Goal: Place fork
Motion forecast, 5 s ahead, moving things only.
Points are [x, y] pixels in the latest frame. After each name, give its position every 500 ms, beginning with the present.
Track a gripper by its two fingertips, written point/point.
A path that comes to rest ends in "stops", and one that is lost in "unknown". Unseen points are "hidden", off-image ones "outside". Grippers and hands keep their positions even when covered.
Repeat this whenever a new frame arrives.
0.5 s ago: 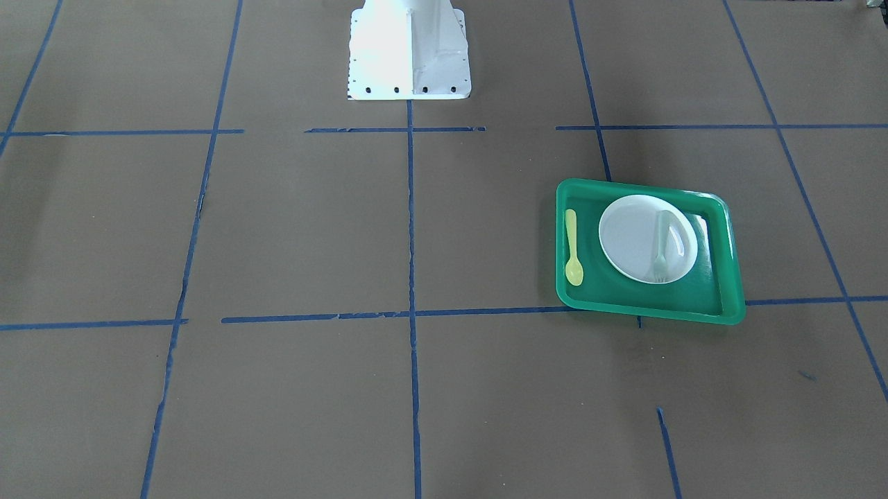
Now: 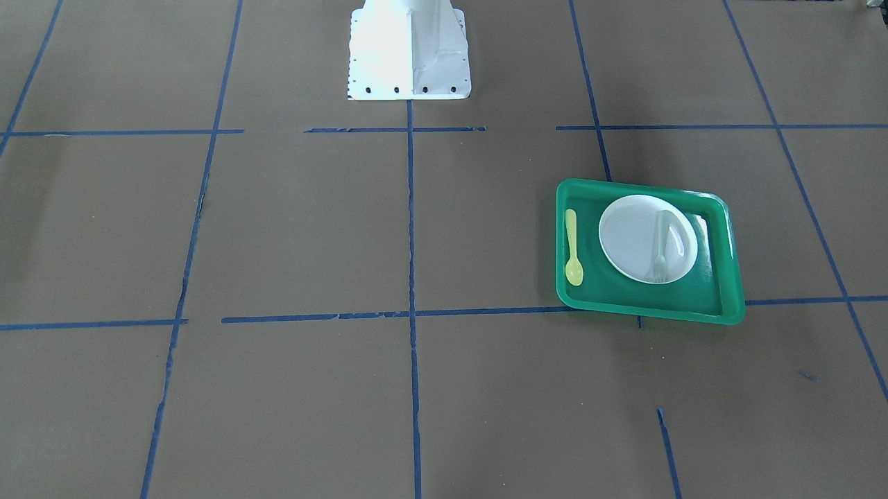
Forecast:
pale plastic fork: [662, 245] [662, 245] [662, 245] [662, 245] [662, 245] [661, 245] [660, 245] [659, 245] [662, 246] [676, 249] [692, 253]
robot's left gripper: outside outside [883, 198]/[830, 185] [781, 226]/[731, 214] [712, 242]/[666, 232] [684, 239]/[641, 229] [680, 239]/[638, 229] [671, 239]/[645, 233] [663, 237]/[653, 235] [662, 237]/[657, 235] [688, 240]/[683, 239]

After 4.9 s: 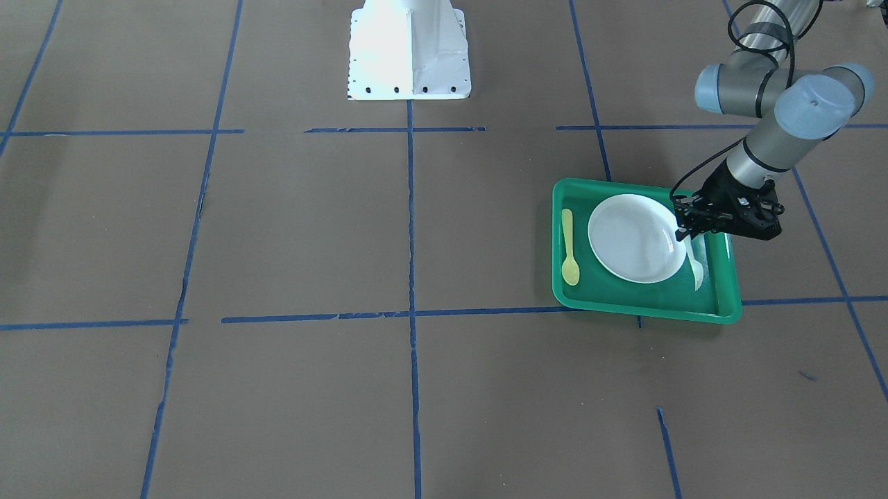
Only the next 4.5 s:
robot's left gripper: [683, 240]/[678, 239] [703, 241]/[698, 240] [703, 243]/[698, 242] [717, 244]/[687, 238] [749, 245]/[703, 239] [840, 225]/[790, 218] outside outside stops

